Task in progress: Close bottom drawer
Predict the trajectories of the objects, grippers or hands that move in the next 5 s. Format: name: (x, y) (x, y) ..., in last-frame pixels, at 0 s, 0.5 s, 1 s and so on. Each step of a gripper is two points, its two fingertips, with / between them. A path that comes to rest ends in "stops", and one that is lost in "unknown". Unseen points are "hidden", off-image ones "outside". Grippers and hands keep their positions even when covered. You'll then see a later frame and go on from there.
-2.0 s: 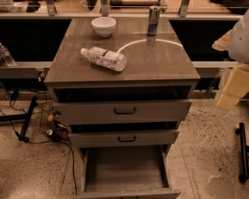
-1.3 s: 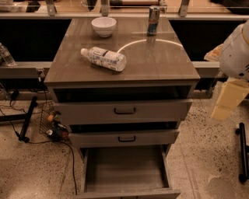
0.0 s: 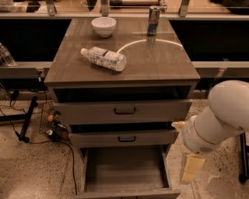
robot gripper with yellow fingers: (172, 124)/(185, 182) (148, 143)/(159, 195) (134, 153)/(143, 197) (128, 157)/(135, 197) (127, 157)/(134, 197) (133, 156)/(139, 196) (140, 156)/(146, 192) (148, 165)/(150, 197) (148, 171)/(149, 197) (146, 176)/(147, 197) (144, 179)/(144, 191)

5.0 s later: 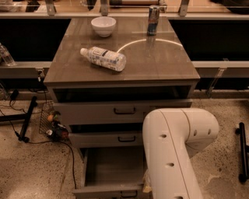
gray drawer with black handle: (126, 173) (126, 168) (126, 168) (126, 168) (126, 168) (126, 168) (126, 169) (126, 169) (126, 168) (125, 166) (125, 161)
robot gripper with yellow fingers: (144, 179)/(144, 191) (141, 173)/(142, 180) (141, 174)/(141, 180) (139, 175)/(140, 180) (144, 168)/(145, 187) (150, 164)/(150, 192) (153, 171)/(153, 188) (151, 182)/(151, 189) (146, 182)/(145, 188) (139, 176)/(139, 181) (134, 164)/(134, 168)

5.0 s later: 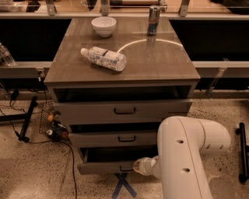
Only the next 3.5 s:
gray drawer with black handle: (125, 161) (125, 159) (125, 159) (125, 158) (124, 155) stops
robot gripper with yellow fingers: (134, 164)/(134, 168) (135, 162)/(134, 166) (135, 161)/(135, 165) (134, 160)/(134, 164) (132, 156)/(131, 160) (135, 154)/(134, 158) (142, 154)/(141, 157) (156, 153)/(156, 157)

